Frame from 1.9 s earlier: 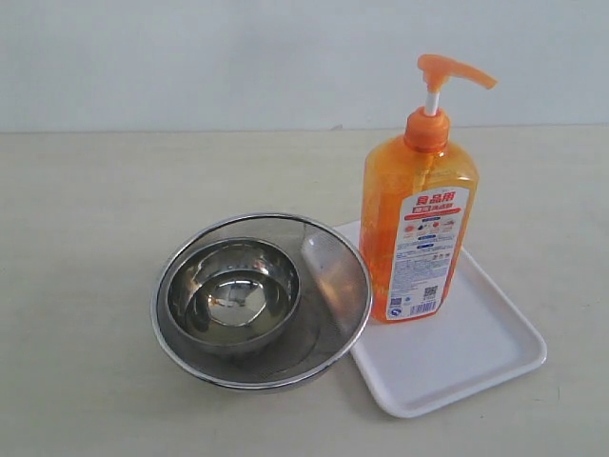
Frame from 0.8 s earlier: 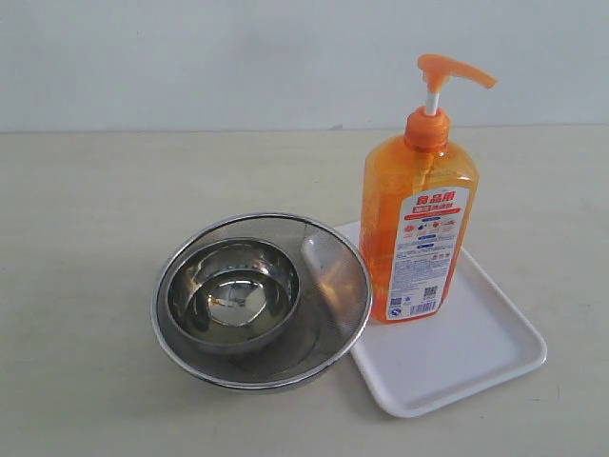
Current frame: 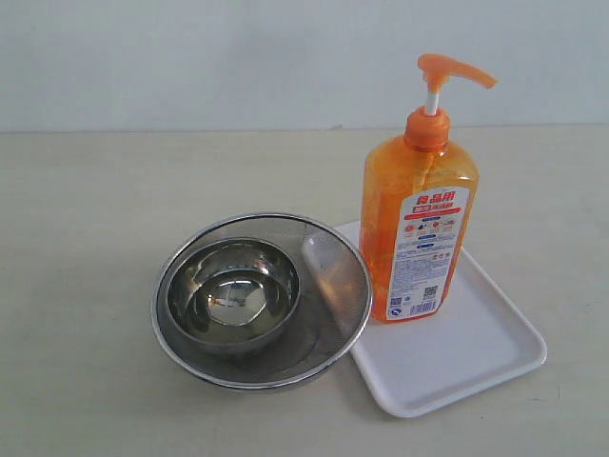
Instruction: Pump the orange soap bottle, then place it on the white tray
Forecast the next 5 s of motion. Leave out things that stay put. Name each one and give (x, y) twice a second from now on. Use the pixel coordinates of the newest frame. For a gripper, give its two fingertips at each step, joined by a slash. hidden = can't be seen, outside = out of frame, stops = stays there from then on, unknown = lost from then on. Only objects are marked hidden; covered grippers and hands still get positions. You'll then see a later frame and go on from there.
orange soap pump bottle: (417, 215) (417, 215) (417, 215) (417, 215) (417, 215) (417, 215) (417, 215) (417, 215) (419, 214) (424, 211) (443, 197)
robot's right gripper: outside outside outside outside outside outside (491, 133)/(491, 133) (404, 165)/(466, 140) (397, 130)/(459, 108) (407, 122)/(441, 108) (436, 105)/(472, 99)

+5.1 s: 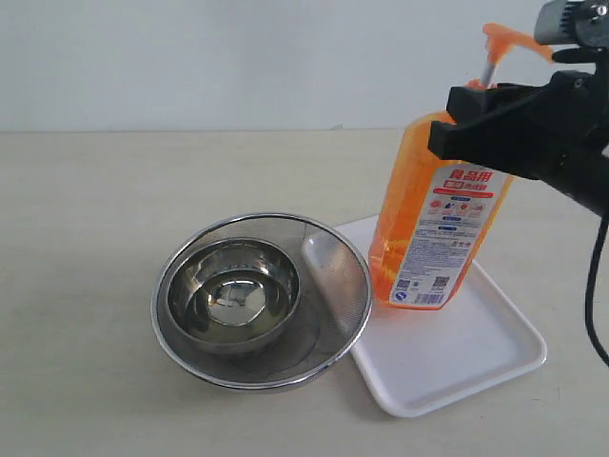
orange soap pump bottle: (445, 195) (480, 210) (471, 218) (468, 219) (467, 219) (457, 221) (440, 219) (441, 208) stops
robot's right gripper: (450, 93)/(488, 90) (496, 105)/(536, 105) (472, 102)/(534, 99) (434, 132)/(503, 107) (444, 160)/(513, 121) (446, 147)/(491, 122) (460, 151)/(485, 135) (488, 158)/(515, 147) (486, 163)/(513, 153) stops

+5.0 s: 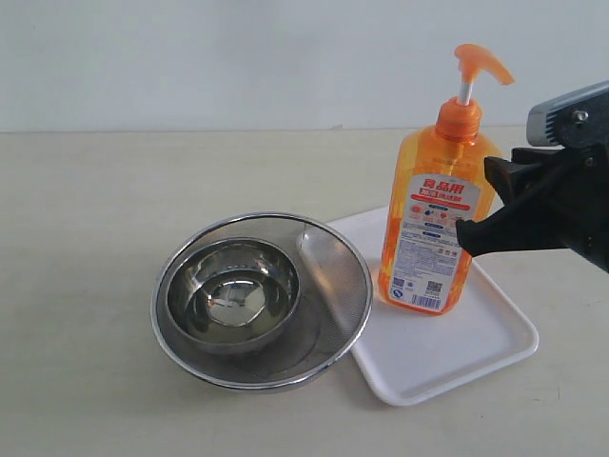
robot's right gripper: (486, 163)/(513, 154) (486, 163)/(513, 154) (486, 164)/(513, 154) (486, 165)/(512, 155) (486, 165)/(512, 155) (484, 167)/(511, 157) (528, 145)/(556, 138) (486, 186)/(511, 172) (471, 209)/(534, 174) (467, 206)/(544, 171) (436, 203)/(488, 176)

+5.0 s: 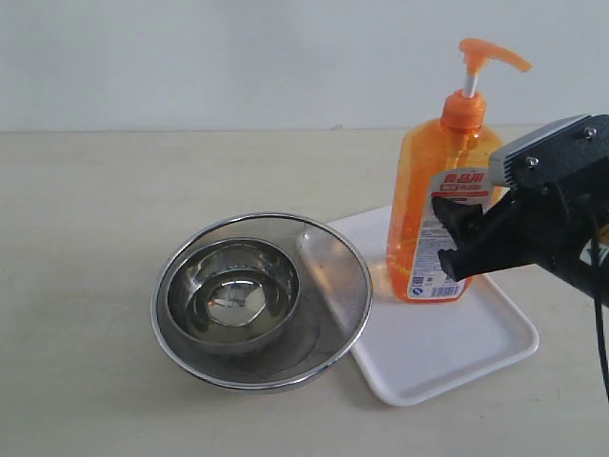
orange soap pump bottle: (444, 196) (422, 193) (411, 191) stops
robot's right gripper: (435, 204)/(495, 173) (443, 203)/(460, 194) (457, 192)/(480, 180) (488, 174)/(514, 163) stops

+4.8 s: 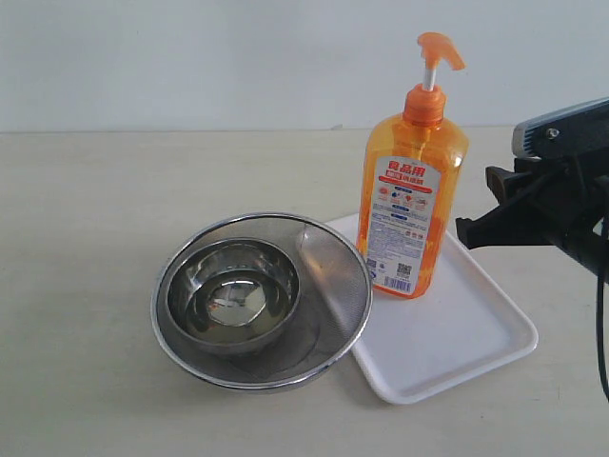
orange soap pump bottle: (411, 191) (411, 191) (411, 191) (411, 191) (411, 191) (411, 191) (411, 191) (411, 191) (411, 191) (408, 191) (391, 192)
robot's right gripper: (489, 174)/(514, 166) (489, 174)/(514, 166) (489, 174)/(514, 166) (489, 174)/(514, 166) (489, 174)/(515, 166) (489, 174)/(515, 166) (489, 174)/(515, 166) (489, 174)/(515, 166) (490, 168)/(517, 160) (471, 156)/(556, 131) (422, 216)/(491, 181)

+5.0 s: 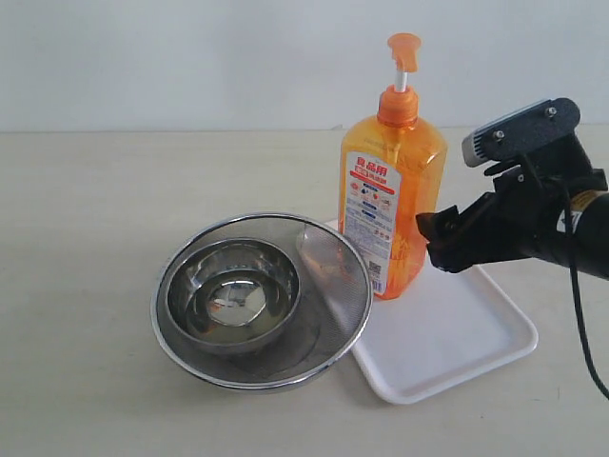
orange soap pump bottle: (390, 192) (389, 191) (388, 191) (387, 191) (386, 192) (383, 193) (402, 183) (430, 171) (422, 190) (416, 204) (411, 206)
robot's right gripper: (421, 218)/(491, 185) (371, 207)/(435, 173) (375, 206)/(431, 169) (356, 206)/(407, 167) (353, 199)/(404, 160) (359, 193)/(399, 163) (372, 179)/(416, 151) (393, 162)/(451, 144) (398, 179)/(459, 165) (385, 189)/(444, 174) (378, 191)/(437, 175)

